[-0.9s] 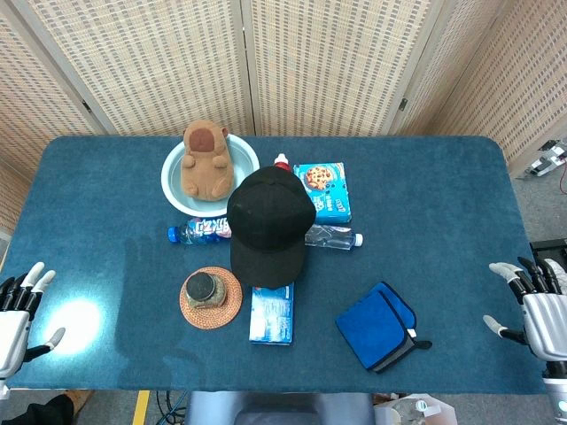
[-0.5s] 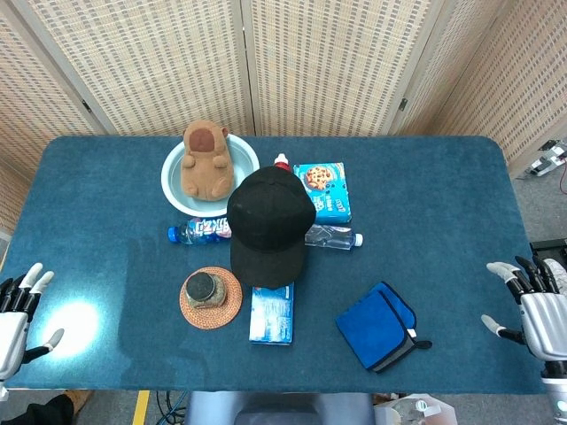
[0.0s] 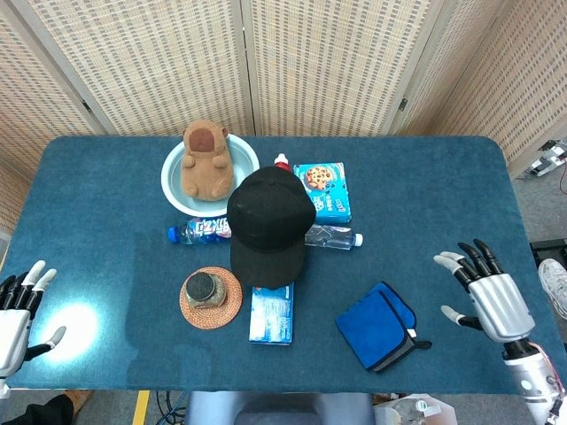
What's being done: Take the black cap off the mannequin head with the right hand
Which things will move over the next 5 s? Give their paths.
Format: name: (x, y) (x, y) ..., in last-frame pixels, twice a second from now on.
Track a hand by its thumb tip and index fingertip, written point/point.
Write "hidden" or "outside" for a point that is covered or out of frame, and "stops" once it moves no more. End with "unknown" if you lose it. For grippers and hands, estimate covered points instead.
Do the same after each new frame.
black cap: (269, 227) (269, 227) (269, 227) (269, 227) (269, 227) (267, 225) (270, 224) (271, 221) (269, 216) (264, 204) (264, 178)
right robot hand: (443, 308)/(435, 258) (386, 296)/(365, 253) (342, 290)/(311, 252) (312, 284)/(277, 254) (292, 277)/(259, 255) (282, 273)/(248, 251) (277, 272)/(263, 263) (279, 269)/(267, 259) (283, 256)/(269, 243) (285, 233)/(274, 217) (284, 207)/(272, 189)

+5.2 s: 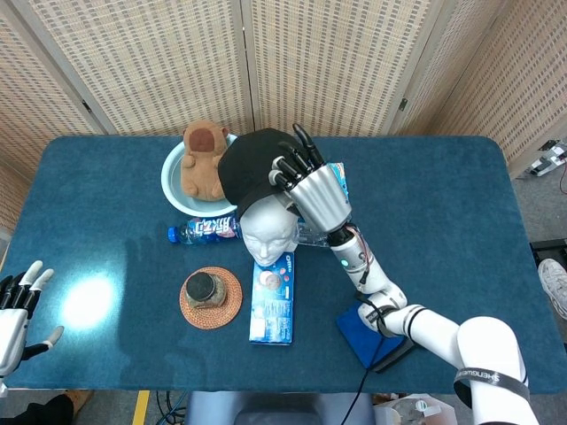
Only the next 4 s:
black cap: (264, 168) (296, 135) (348, 137) (388, 170) (396, 193) (392, 202) (396, 212) stops
left robot hand: (62, 328)/(52, 271) (61, 327)/(51, 270) (64, 327)/(54, 270) (68, 327)/(59, 269) stops
right robot hand: (283, 197)/(271, 178) (315, 174)/(304, 151) (366, 175)/(360, 155) (398, 199)/(398, 184) (401, 216)/(403, 203) (398, 235)/(398, 215) (404, 255)/(402, 214) (429, 270)/(428, 216) (472, 290)/(470, 240)

